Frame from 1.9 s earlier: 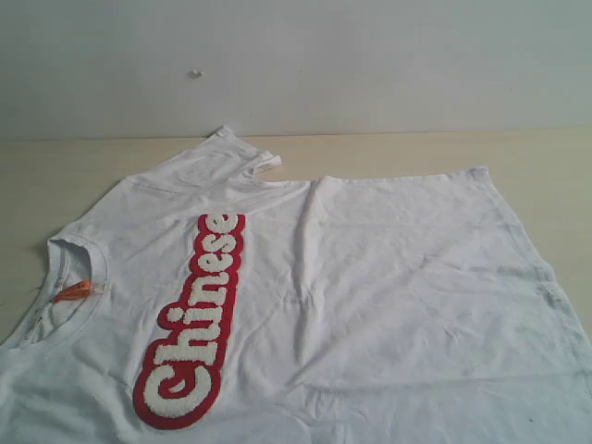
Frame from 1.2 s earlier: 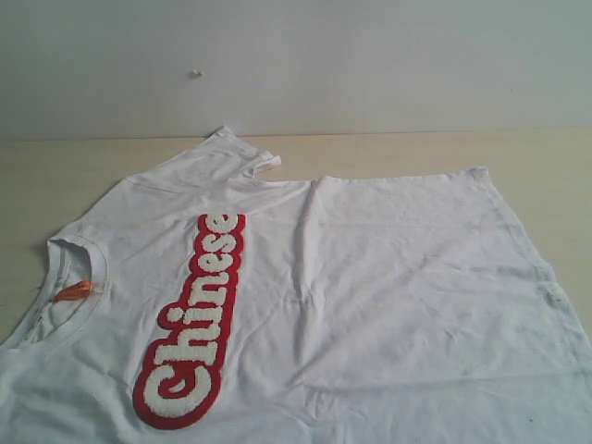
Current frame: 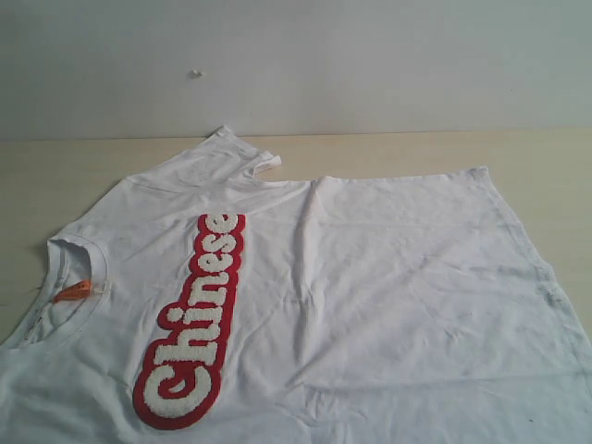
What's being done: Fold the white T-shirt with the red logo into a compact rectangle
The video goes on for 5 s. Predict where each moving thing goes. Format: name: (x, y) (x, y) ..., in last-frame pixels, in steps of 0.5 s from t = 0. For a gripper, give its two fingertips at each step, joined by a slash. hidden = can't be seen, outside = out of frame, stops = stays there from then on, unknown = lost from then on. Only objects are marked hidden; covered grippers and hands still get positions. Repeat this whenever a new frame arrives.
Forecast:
robot's left gripper: outside (14, 264)/(13, 268) (46, 201)/(40, 273) (26, 179)/(24, 223) (46, 277)/(24, 316) (51, 268)/(38, 306) (57, 254)/(57, 302) (60, 262)/(52, 312) (42, 270)/(2, 336) (49, 272)/outside (61, 267)/(23, 333)
robot's right gripper: outside (525, 216)/(529, 207) (515, 223)/(519, 210) (514, 219)/(519, 206) (514, 218)/(518, 205) (501, 220)/(505, 208) (496, 208)/(501, 196) stops

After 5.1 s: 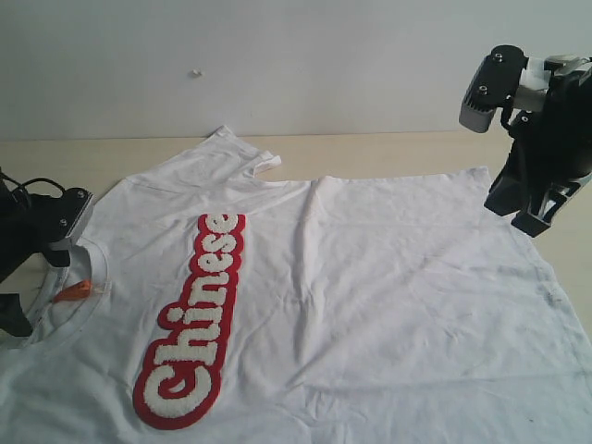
robot's right gripper: (494, 207)/(499, 195) (494, 207)/(499, 195) (494, 207)/(499, 196) (497, 219)/(503, 208) (526, 228)/(571, 168) (516, 262)/(514, 179) (530, 251)/(510, 168) (558, 294)/(533, 221) (553, 298)/(524, 234) (555, 317)/(525, 254) (555, 317)/(525, 254)

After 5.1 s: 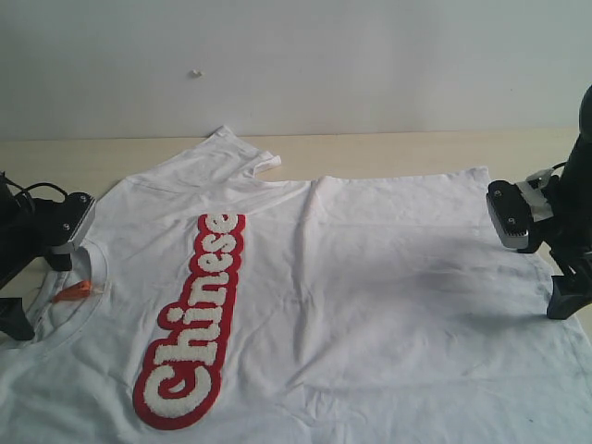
robot's right gripper: (555, 317)/(525, 254) (555, 316)/(526, 254) (555, 287)/(525, 222) (552, 301)/(519, 238) (561, 314)/(527, 253) (561, 314)/(526, 253) (558, 308)/(522, 246) (535, 263)/(532, 259) (533, 261)/(530, 256) (530, 259)/(527, 254) (528, 256)/(526, 252)

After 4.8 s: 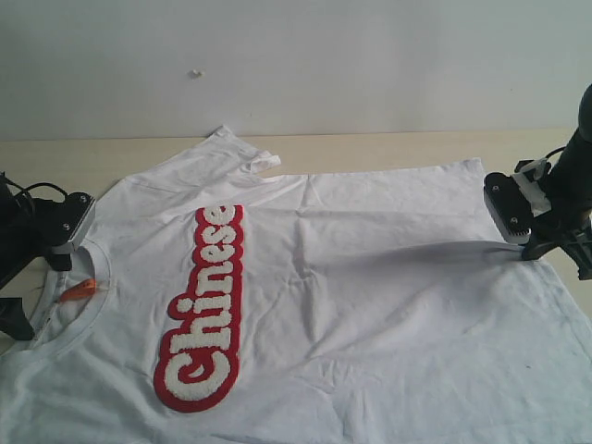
robot's left gripper: (63, 271)/(26, 336) (63, 271)/(26, 336) (63, 271)/(26, 336) (63, 271)/(26, 336) (63, 271)/(26, 336) (63, 271)/(26, 336) (63, 271)/(26, 336) (63, 271)/(26, 336) (62, 271)/(27, 336) (61, 272)/(28, 337) (34, 302)/(31, 308)

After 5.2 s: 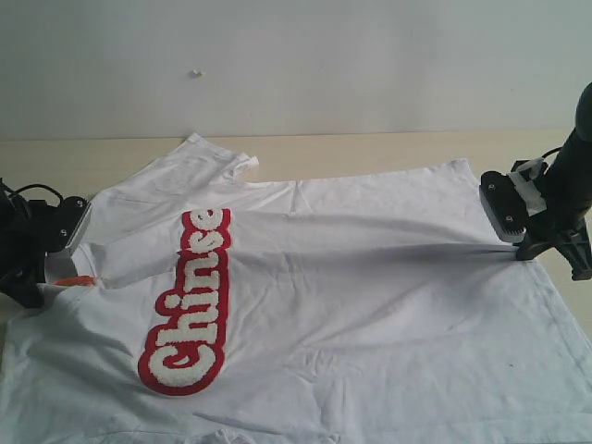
white T-shirt with red logo: (288, 302) (288, 302) (288, 302) (286, 301) (273, 272) (254, 206) (240, 143) (223, 117) (213, 120) (233, 166) (252, 211)
robot's left gripper: (34, 302)/(31, 308) (34, 302)/(30, 308) (34, 302)/(30, 308) (34, 301)/(31, 308) (3, 233)/(2, 240) outside outside outside outside outside (27, 147)/(30, 154)
robot's right gripper: (525, 256)/(523, 251) (525, 256)/(523, 251) (525, 256)/(523, 251) (523, 254)/(521, 249) (532, 166)/(532, 160) outside outside outside outside outside (532, 137)/(536, 133)

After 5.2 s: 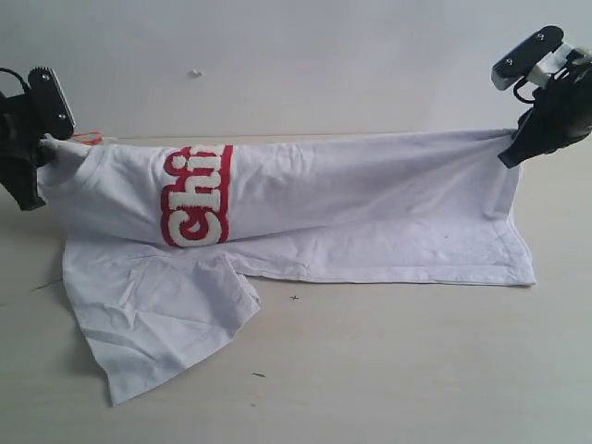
white T-shirt with red logo: (259, 227) (260, 237) (260, 241) (261, 244) (254, 260) (242, 280) (236, 290) stops
robot's left gripper: (41, 135)/(51, 157) (35, 110)/(50, 126) (103, 211)/(104, 211) (145, 281)/(145, 281) (122, 306)/(123, 306) (87, 360)/(88, 360) (58, 351)/(58, 351) (49, 321)/(67, 335) (22, 269)/(55, 289) outside/(14, 232) (34, 240)/(70, 239)
robot's right gripper: (521, 142)/(535, 130) (524, 105)/(545, 94) (508, 163)/(508, 163) (480, 229)/(480, 229) (479, 261)/(479, 261) (499, 278)/(499, 278) (497, 245)/(497, 245) (488, 243)/(489, 243) (486, 242)/(486, 242) (469, 221)/(470, 221) (469, 219)/(469, 219)

